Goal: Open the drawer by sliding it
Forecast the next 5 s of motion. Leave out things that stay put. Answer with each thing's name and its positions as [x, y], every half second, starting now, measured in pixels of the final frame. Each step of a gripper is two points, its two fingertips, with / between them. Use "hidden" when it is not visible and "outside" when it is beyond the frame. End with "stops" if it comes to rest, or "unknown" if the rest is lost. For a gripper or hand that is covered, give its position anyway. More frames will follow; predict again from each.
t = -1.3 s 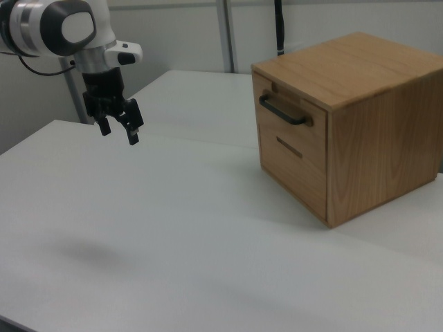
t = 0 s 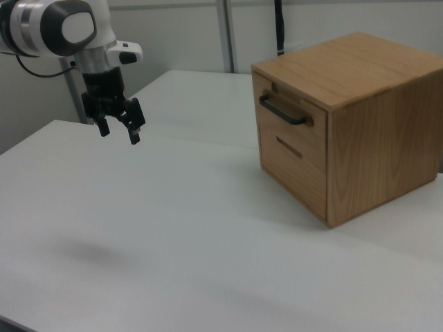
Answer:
wooden drawer with black handle: [324, 113] [324, 113] [324, 113] [324, 113] [324, 113] [324, 113] [324, 113] [324, 113] [323, 114] [314, 116] [306, 119]
gripper: [137, 143]/[109, 137] [143, 145]/[109, 144] [182, 122]/[146, 129] [226, 108]/[195, 125] [255, 95]/[229, 121] [281, 93]/[261, 122] [283, 107]/[272, 126] [285, 107]/[279, 120] [282, 110]/[279, 117] [264, 112]/[260, 118] [225, 115]/[224, 115]

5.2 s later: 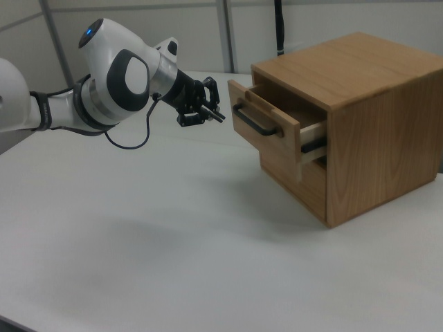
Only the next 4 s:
wooden drawer with black handle: [302, 120] [302, 120] [302, 120] [298, 121] [290, 124] [278, 127] [265, 131] [258, 133] [258, 133]
gripper: [223, 118]/[223, 119] [237, 115]/[226, 130] [253, 115]/[243, 128] [251, 120]/[248, 125] [236, 125]/[232, 129] [207, 130]/[203, 134] [203, 126]/[194, 135] [190, 114]/[169, 132] [147, 119]/[120, 123]

